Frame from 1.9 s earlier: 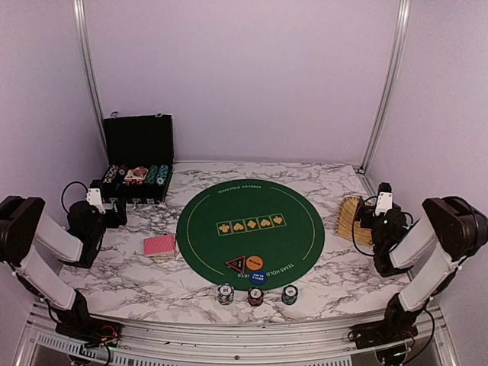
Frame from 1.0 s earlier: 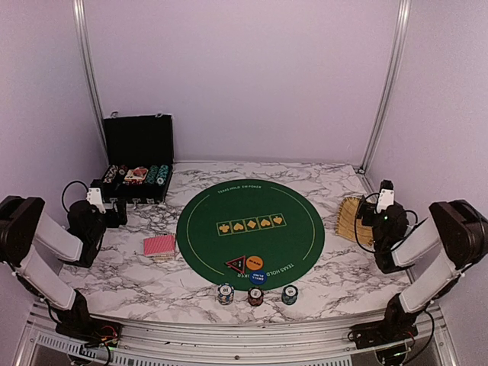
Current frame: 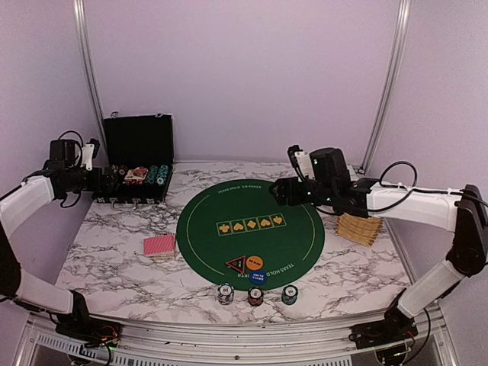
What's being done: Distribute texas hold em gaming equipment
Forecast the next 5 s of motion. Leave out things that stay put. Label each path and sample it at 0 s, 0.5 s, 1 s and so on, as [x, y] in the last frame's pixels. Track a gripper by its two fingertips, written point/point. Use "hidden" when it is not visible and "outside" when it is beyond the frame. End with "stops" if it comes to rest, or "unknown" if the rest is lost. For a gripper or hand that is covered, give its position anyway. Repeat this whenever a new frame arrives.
red and black triangular marker: [237, 265] [237, 265] [236, 264] [231, 263] [217, 255] [203, 242] [197, 237] stops
robot's left gripper: [94, 177]/[117, 178] [95, 187]/[118, 189] [97, 187]/[120, 189] [97, 183]/[120, 185] stops
robot's right gripper: [271, 189]/[292, 185] [229, 259]/[247, 248] [233, 273]/[246, 263] [234, 271]/[243, 265] [222, 264]/[230, 258] [204, 246]/[212, 242] [204, 239]/[221, 231] [244, 262]/[269, 249] [247, 270]/[267, 258] [246, 266]/[259, 259] [257, 253]/[269, 247]

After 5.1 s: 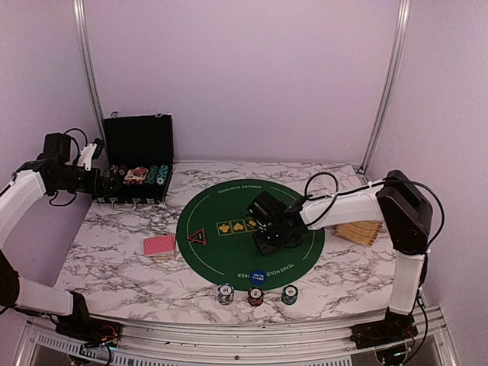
orange big blind button: hidden [265, 233] [265, 233] [265, 233] hidden [261, 218] hidden hidden hidden hidden hidden
robot's right gripper: [260, 246]/[272, 240] [261, 213]/[271, 209] [258, 224]/[278, 217] [260, 248]/[271, 244] [262, 231]/[269, 230] [263, 225]/[272, 223] [256, 223]/[266, 221] [257, 214]/[266, 213] [248, 218]/[259, 217] [249, 211]/[257, 211] [257, 202]/[265, 202]

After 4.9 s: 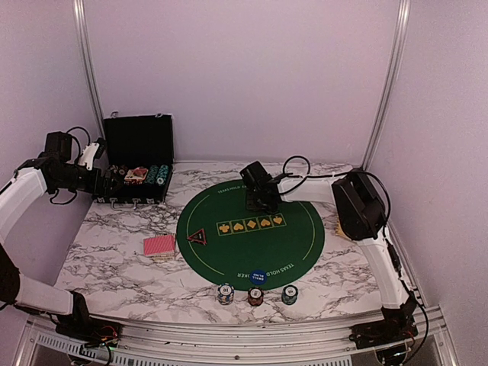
blue small blind button: [258, 278] [258, 278] [258, 278] [258, 278] hidden hidden hidden [284, 267] stops
robot's right gripper: [256, 203]/[264, 203] [254, 219]/[271, 215] [243, 257]/[261, 244] [246, 278]/[258, 263] [256, 276]/[266, 266] [276, 270]/[287, 260] [247, 253]/[268, 236] [217, 288]/[236, 263] [215, 298]/[230, 274] [217, 299]/[229, 279] [218, 301]/[227, 284]

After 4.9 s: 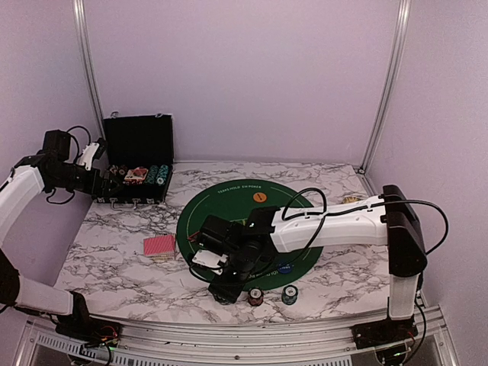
blue and white poker chips: [226, 290] [226, 290] [226, 290] [220, 285] hidden hidden hidden [206, 249] [206, 249] hidden hidden
robot's right gripper: [217, 301]/[227, 283] [219, 300]/[226, 286] [221, 299]/[227, 288] [218, 294]/[224, 283] [201, 265]/[209, 256] [203, 252]/[211, 245] [202, 253]/[210, 246] [199, 254]/[211, 244] [202, 245]/[215, 234] [208, 266]/[226, 246] [216, 303]/[231, 280]

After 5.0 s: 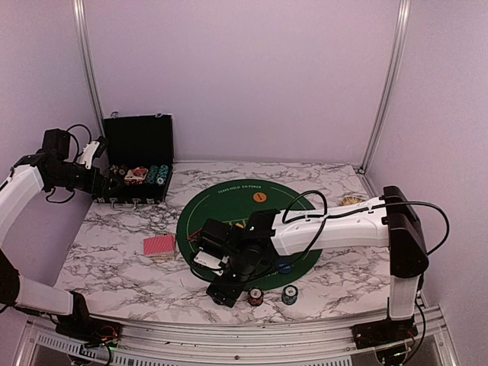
blue and white poker chips: [226, 294] [226, 294] [226, 294] [226, 294] [226, 294] [226, 288] hidden hidden hidden [275, 201] [275, 201]
robot's right gripper: [216, 303]/[231, 280] [218, 303]/[230, 283] [220, 301]/[228, 287] [220, 302]/[229, 287] [221, 300]/[228, 289] [222, 292]/[229, 281] [246, 234]/[255, 227] [279, 194]/[289, 192] [273, 201]/[282, 199] [270, 202]/[280, 200] [271, 201]/[284, 198]

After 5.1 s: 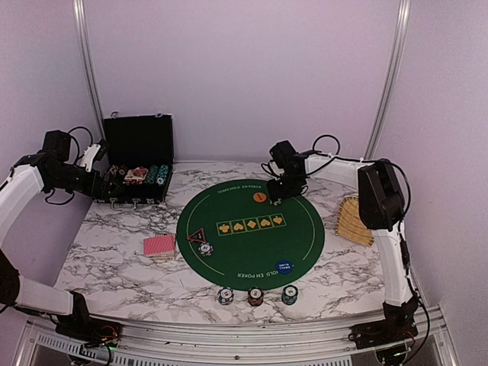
blue and white poker chips: [226, 295] [226, 295] [226, 295] [226, 295] [226, 295] [226, 295] [226, 295] [226, 289] [239, 274] [253, 272] [262, 271]
robot's right gripper: [270, 199]/[284, 195] [227, 246]/[245, 230] [215, 294]/[230, 270] [219, 302]/[230, 281] [220, 303]/[229, 287] [221, 303]/[228, 289] [222, 301]/[227, 291] [223, 293]/[229, 283] [241, 272]/[249, 264] [257, 275]/[265, 267] [259, 274]/[267, 267]

